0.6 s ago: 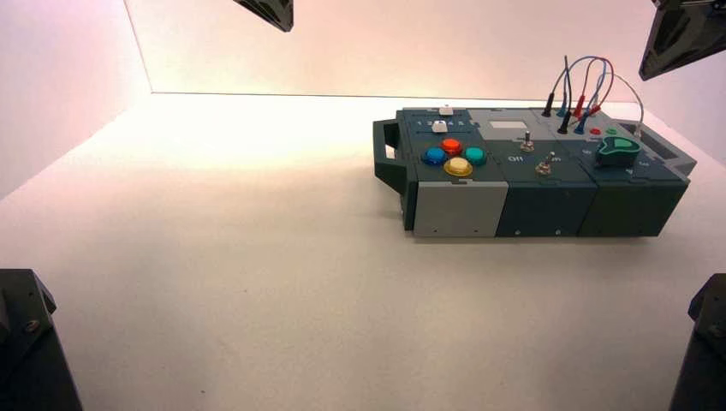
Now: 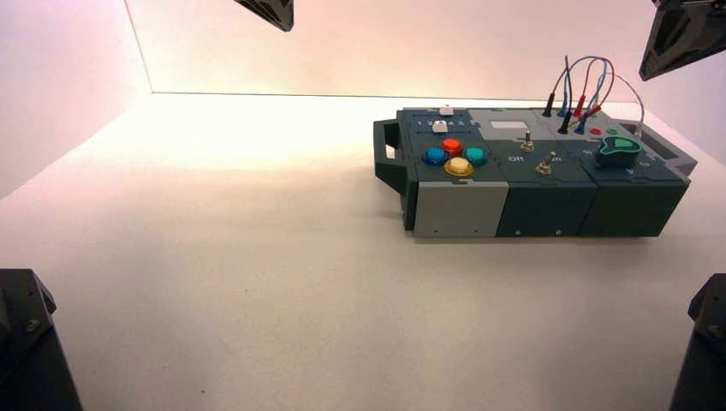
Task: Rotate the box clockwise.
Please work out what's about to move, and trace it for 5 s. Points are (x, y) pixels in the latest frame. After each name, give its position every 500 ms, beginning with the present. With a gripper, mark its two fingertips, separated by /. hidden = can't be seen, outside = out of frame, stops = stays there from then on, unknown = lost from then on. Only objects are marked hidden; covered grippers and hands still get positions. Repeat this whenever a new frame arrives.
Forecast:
grey and blue control box: (537, 171) (537, 171) (537, 171) (537, 171) (537, 171) (537, 171) (537, 171) (537, 171) (516, 168) (485, 160) (478, 157)
robot's left gripper: (283, 25)/(283, 25) (303, 53)/(303, 53) (344, 135)/(344, 135) (361, 171)/(362, 171) (388, 198)/(388, 198) (393, 205)/(394, 205) (392, 200)/(392, 200) (396, 186)/(396, 186) (377, 172)/(377, 172) (356, 140)/(356, 140) (361, 126)/(362, 126)
robot's right gripper: (658, 72)/(659, 72) (672, 51)/(672, 51) (687, 1)/(687, 1) (648, 38)/(649, 38) (642, 84)/(643, 84) (632, 90)/(632, 90) (611, 125)/(612, 125) (608, 126)/(609, 126) (598, 131)/(598, 131) (593, 135)/(594, 135) (593, 137)/(593, 137)

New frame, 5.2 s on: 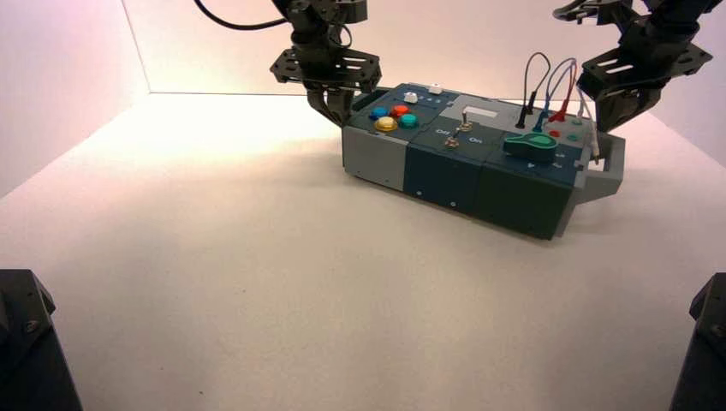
grey and blue control box: (475, 156) (445, 156) (422, 156) (417, 157) (417, 157) (417, 157) (417, 157) (415, 157) (410, 157) stops
robot's left gripper: (357, 124)/(358, 124) (342, 104)/(343, 104) (351, 97)/(351, 97) (346, 79)/(346, 79) (324, 64)/(325, 64) (294, 83)/(294, 83) (300, 112)/(300, 112) (311, 113)/(312, 113) (317, 106)/(317, 106) (319, 106)/(319, 106) (294, 88)/(294, 88)
robot's right gripper: (591, 141)/(591, 141) (572, 160)/(572, 160) (543, 200)/(543, 200) (539, 140)/(539, 139) (539, 105)/(540, 105) (553, 91)/(553, 91) (534, 137)/(535, 137) (521, 147)/(522, 147) (512, 166)/(513, 166) (506, 149)/(507, 149) (518, 132)/(518, 132)

